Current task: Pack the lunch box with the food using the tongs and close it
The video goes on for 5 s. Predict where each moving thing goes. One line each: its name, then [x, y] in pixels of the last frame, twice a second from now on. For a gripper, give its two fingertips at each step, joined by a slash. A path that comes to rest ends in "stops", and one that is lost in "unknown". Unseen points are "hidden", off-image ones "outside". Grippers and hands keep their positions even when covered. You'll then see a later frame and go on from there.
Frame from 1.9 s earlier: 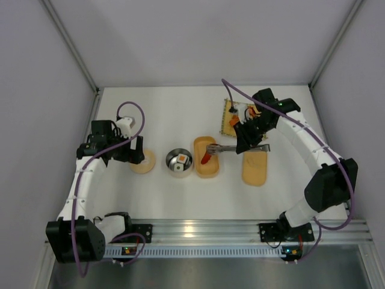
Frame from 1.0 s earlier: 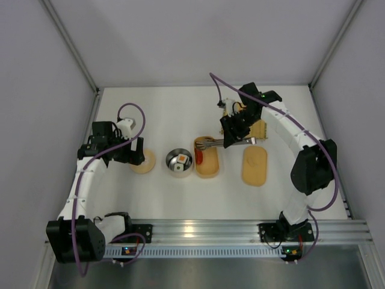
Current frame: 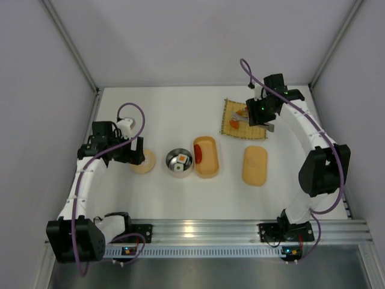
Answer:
metal tongs: [251, 122] [249, 126] [247, 128] [249, 129] [244, 136] [234, 154] [231, 158] [229, 160] [236, 144] [252, 125] [258, 119]
orange chicken drumstick: [235, 123] [235, 121] [235, 120] [235, 123] [226, 133] [211, 156] [209, 162] [208, 166] stops
robot's right gripper: [251, 124]/[259, 122] [247, 129]/[257, 126] [248, 132]/[254, 130] [250, 129]/[255, 127] [245, 140]/[250, 136] [236, 158]/[239, 153] [233, 163]/[236, 158] [230, 168]/[235, 158] [232, 149]/[236, 144] [250, 128]/[257, 125] [264, 116]/[272, 113]

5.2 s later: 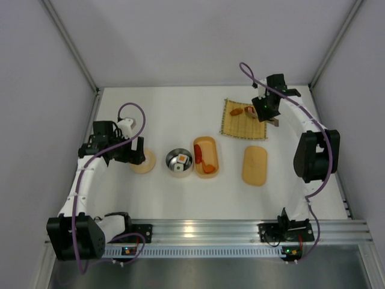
metal tongs: [260, 116] [259, 117] [246, 122] [227, 134] [224, 142] [224, 143] [227, 138] [235, 124] [252, 114] [258, 115] [254, 112]
red-orange shrimp: [251, 111] [249, 112] [235, 117] [214, 131] [209, 141] [208, 143] stops
robot's right gripper: [260, 120]/[269, 117] [261, 119]/[266, 117] [241, 126]/[246, 124] [226, 139]/[230, 135] [226, 147]/[230, 143] [225, 148]/[229, 144] [222, 145]/[228, 140] [236, 128]/[242, 124] [253, 120]/[259, 117] [253, 117]/[260, 115] [253, 115]/[259, 114]

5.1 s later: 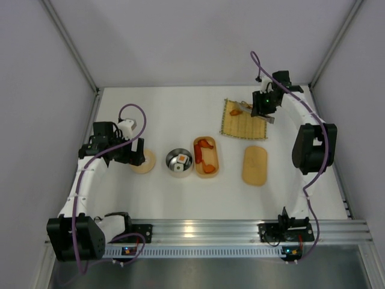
metal tongs: [254, 112] [250, 120] [251, 123] [252, 119] [247, 123] [246, 125] [248, 127] [253, 129] [251, 133] [244, 145] [233, 155]
brown-orange chicken wing: [236, 112] [229, 118] [226, 123] [226, 123] [226, 123] [225, 122] [228, 123] [231, 125] [227, 128] [218, 139] [208, 153]
robot's right gripper: [252, 116]/[259, 114] [250, 124]/[255, 124] [251, 128]/[256, 127] [250, 123]/[257, 120] [248, 128]/[254, 125] [245, 130]/[250, 126] [248, 132]/[252, 130] [254, 132]/[258, 129] [253, 136]/[257, 134] [243, 151]/[246, 149] [235, 160]/[238, 158]

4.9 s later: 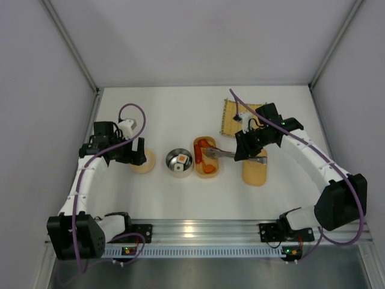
metal tongs: [234, 155] [231, 155] [233, 148] [266, 127] [299, 127] [296, 139] [295, 142] stops
robot's left gripper: [127, 156]/[146, 160] [127, 156]/[146, 160] [127, 156]/[146, 159] [127, 155]/[145, 159] [127, 154]/[145, 158] [127, 153]/[145, 157] [127, 152]/[145, 156] [125, 146]/[144, 150] [123, 154]/[142, 158] [120, 163]/[131, 162] [126, 165]/[132, 164]
robot's right gripper: [236, 159]/[239, 157] [233, 159]/[237, 156] [231, 152]/[237, 149] [264, 130]/[270, 128] [297, 129]/[304, 129] [292, 141]/[302, 140] [289, 144]/[307, 142] [299, 102]/[322, 95] [271, 152]/[289, 147] [269, 152]/[287, 147] [267, 152]/[284, 148]

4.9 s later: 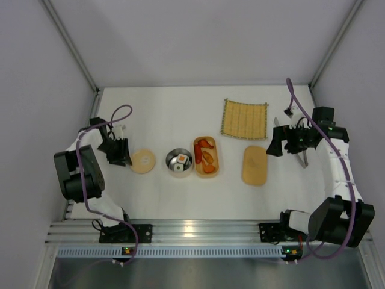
round beige lid: [143, 161] [145, 161] [144, 156] [145, 149] [160, 150] [176, 157] [179, 159] stops
robot's left gripper: [125, 165]/[132, 164] [133, 163]/[135, 162] [132, 158]/[133, 158] [128, 147]/[129, 147] [149, 149]/[150, 148] [164, 153]/[164, 153] [166, 154]/[167, 154] [165, 154]/[168, 154] [154, 137]/[165, 142] [168, 152]/[176, 162] [176, 153]/[183, 165]

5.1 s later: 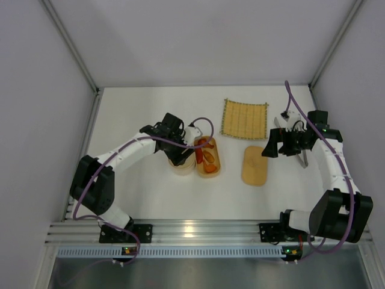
round beige lid: [182, 158] [183, 157] [183, 157] [182, 160] [181, 164] [179, 167] [179, 167] [175, 170] [163, 177] stops
round metal bowl with sushi: [182, 161] [183, 160] [183, 160] [182, 163] [181, 167] [179, 170] [179, 170] [175, 173] [163, 180] stops
robot's left gripper: [176, 153]/[183, 164] [181, 150]/[189, 161] [181, 151]/[188, 162] [178, 155]/[185, 166] [174, 158]/[181, 170] [174, 145]/[181, 156] [182, 153]/[188, 160] [188, 152]/[194, 159] [177, 168]/[182, 174] [180, 152]/[189, 161] [173, 142]/[184, 150]
robot's right gripper: [262, 154]/[278, 152] [262, 154]/[278, 152] [262, 154]/[278, 152] [262, 154]/[278, 152] [261, 155]/[276, 152] [260, 154]/[276, 152] [260, 156]/[276, 153] [260, 157]/[275, 155] [265, 161]/[277, 159] [265, 167]/[272, 167] [264, 165]/[267, 166]

